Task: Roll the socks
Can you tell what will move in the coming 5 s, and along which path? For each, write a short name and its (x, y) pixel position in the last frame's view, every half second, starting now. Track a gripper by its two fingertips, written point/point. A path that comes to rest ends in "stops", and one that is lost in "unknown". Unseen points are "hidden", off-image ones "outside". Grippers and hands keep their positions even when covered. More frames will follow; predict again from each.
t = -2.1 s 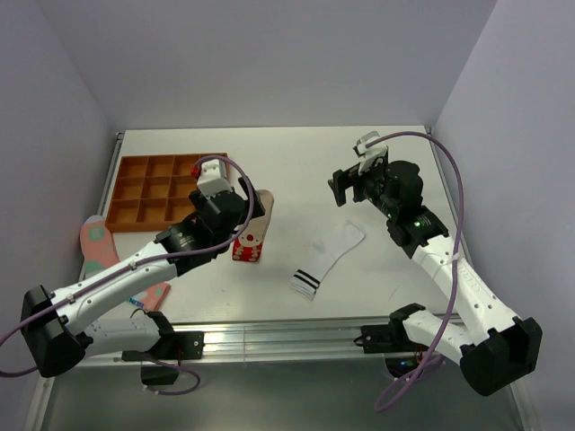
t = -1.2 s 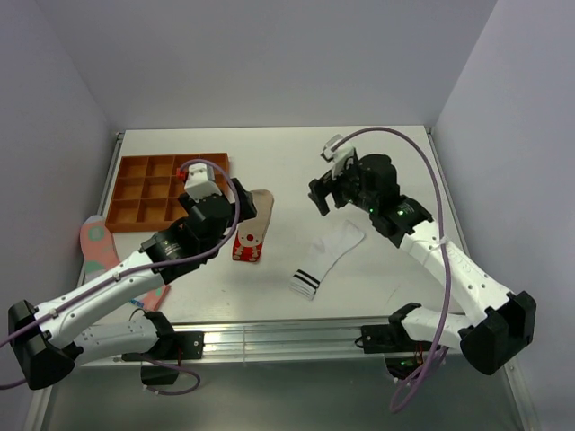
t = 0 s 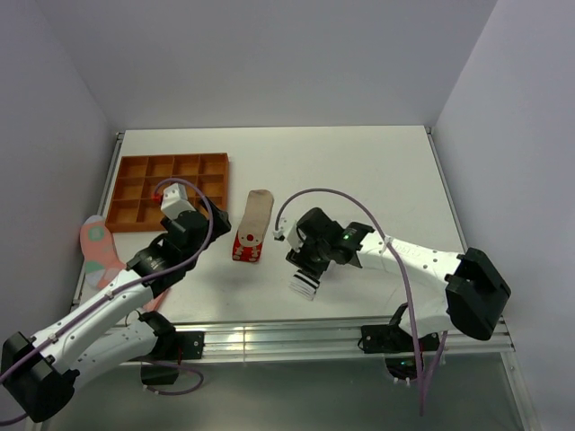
white sock with black stripes: (327, 257) (327, 257) (327, 257) (327, 256) (330, 245) (330, 231) (320, 236) stops
robot's left gripper: (200, 225)/(224, 213) (199, 224)/(222, 212) (196, 223)/(219, 211) (196, 221)/(219, 209) (195, 221)/(219, 209) (199, 220)/(221, 208) (224, 229)/(235, 225) (270, 234)/(272, 235) (291, 243)/(295, 246) (297, 255)/(301, 259) (299, 254)/(306, 261)
robot's right gripper: (305, 272)/(310, 259) (304, 293)/(310, 276) (304, 296)/(309, 280) (301, 293)/(304, 286) (300, 277)/(300, 276) (300, 249)/(300, 249) (295, 263)/(296, 263) (304, 270)/(304, 270) (306, 270)/(306, 270) stops

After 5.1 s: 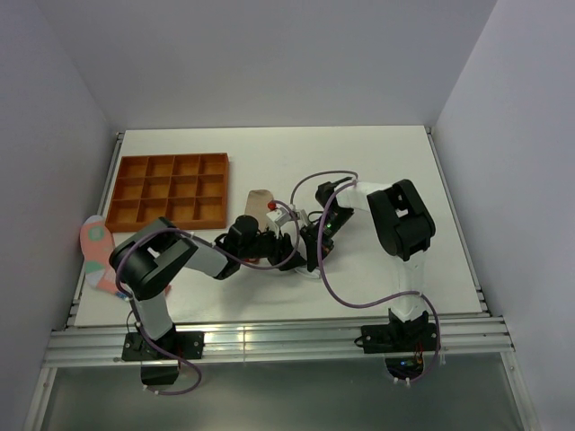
robot's left gripper: (300, 254)/(306, 262) (299, 257)/(305, 264) (299, 260)/(305, 266) (304, 263)/(305, 264) (310, 261)/(310, 261) (313, 261)/(313, 261) (316, 269)/(316, 269) (314, 272)/(314, 272) stops
robot's right gripper: (309, 270)/(309, 270) (308, 268)/(308, 268) (308, 267)/(309, 267) (309, 266)/(309, 266) (314, 261)/(316, 258) (328, 247)/(331, 243) (330, 271)/(332, 263) (323, 275)/(323, 270) (321, 294)/(320, 290) (315, 284)/(315, 279) (314, 280)/(314, 275)

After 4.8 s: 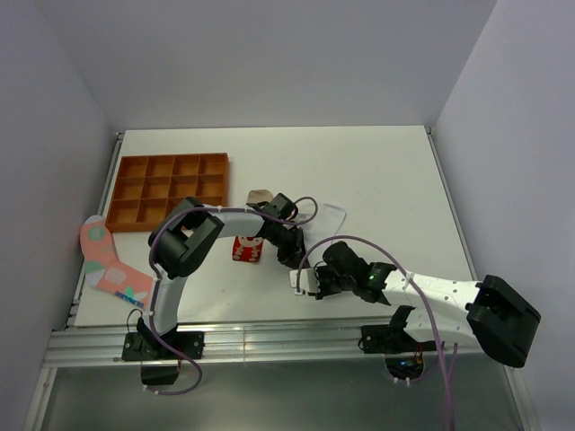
robot's left gripper: (310, 273)/(310, 273) (309, 273)/(310, 273) (309, 273)/(309, 273) (305, 272)/(309, 271) (295, 263)/(302, 261) (280, 261)/(287, 261) (299, 253)/(310, 261) (306, 261)/(317, 270) (308, 260)/(316, 267) (310, 263)/(315, 268) (314, 266)/(315, 267)
robot's right gripper: (314, 281)/(314, 276) (315, 280)/(314, 273) (314, 274)/(313, 271) (315, 271)/(315, 270) stops

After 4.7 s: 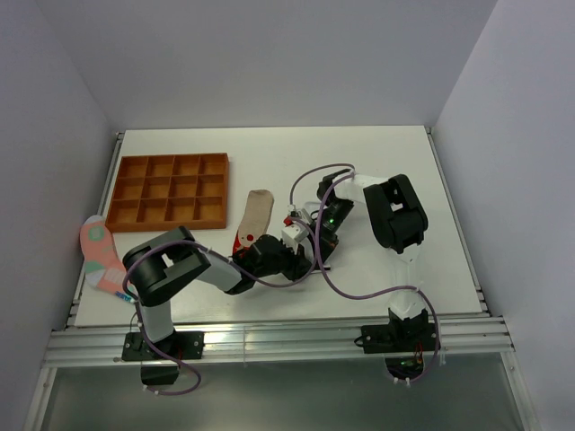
white sock with black stripes: (314, 234) (314, 235) (314, 236) (312, 237) (309, 240) (308, 242) (307, 244) (307, 245) stops
robot's left gripper: (313, 265)/(315, 267) (314, 266)/(316, 267) (313, 266)/(314, 267) (312, 267)/(313, 267) (304, 274)/(306, 274) (303, 278)/(304, 277) (301, 281)/(302, 280) (300, 281)/(301, 280) (296, 281)/(299, 279) (285, 269)/(290, 266) (276, 274)/(279, 274)
robot's right gripper: (317, 267)/(317, 267) (317, 268)/(318, 266) (319, 249)/(321, 245) (336, 251)/(339, 243) (323, 280)/(322, 268) (317, 280)/(316, 267) (312, 291)/(309, 279) (307, 285)/(306, 275) (307, 284)/(306, 279) (314, 280)/(313, 276) (309, 279)/(308, 277)

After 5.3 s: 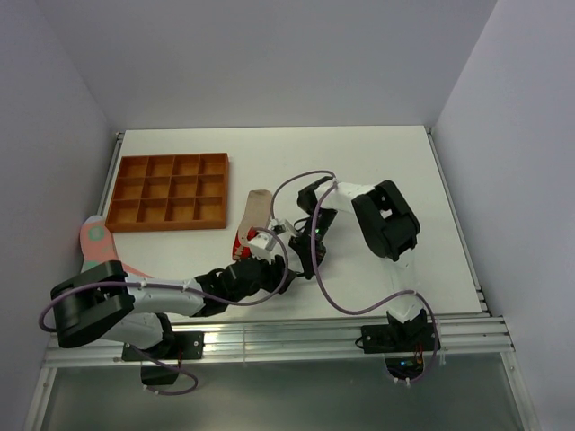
white sock with black stripes: (309, 249) (309, 249) (309, 249) (309, 249) (309, 249) (309, 250) (310, 251) (311, 255) (312, 259) stops
robot's left gripper: (282, 267)/(296, 273) (296, 269)/(307, 277) (298, 270)/(307, 277) (303, 273)/(306, 276) (307, 275)/(309, 276) (307, 275)/(309, 276) (308, 274)/(310, 274) (307, 281)/(308, 281) (307, 289)/(309, 288) stops
robot's right gripper: (307, 278)/(307, 277) (307, 278)/(308, 277) (308, 278)/(308, 277) (308, 277)/(309, 276) (311, 279)/(313, 275) (317, 244)/(320, 239) (336, 254)/(339, 243) (328, 287)/(325, 270) (320, 293)/(317, 279) (318, 297)/(315, 283) (316, 295)/(314, 288)

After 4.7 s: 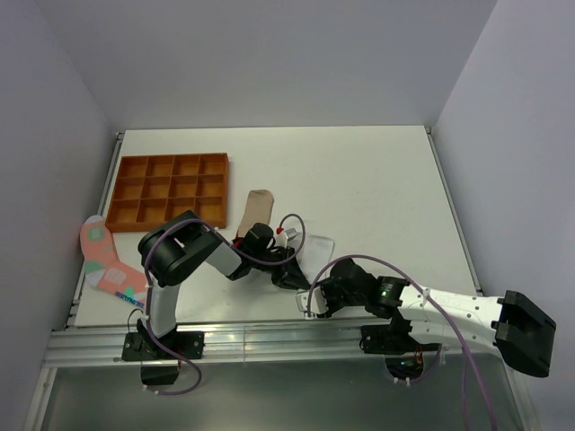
white sock with black stripes: (313, 261) (311, 263) (309, 262) (309, 261) (309, 260) (309, 260) (309, 260) (311, 260) (317, 262) (324, 266) (326, 269)
robot's left gripper: (306, 291)/(308, 290) (305, 291)/(306, 290) (294, 279)/(301, 276) (277, 274)/(284, 273) (279, 271)/(292, 276) (301, 267)/(312, 277) (301, 273)/(310, 282) (310, 279)/(310, 279) (320, 279)/(320, 279) (320, 283)/(320, 283) (317, 287)/(317, 287)
robot's right gripper: (317, 298)/(314, 286) (313, 295)/(312, 289) (312, 289)/(311, 284) (312, 283)/(311, 280) (311, 282)/(311, 280) (313, 282)/(313, 280) (314, 282)/(314, 280) (317, 283)/(317, 281) (324, 282)/(328, 273) (336, 250)/(342, 239) (342, 272)/(344, 254)

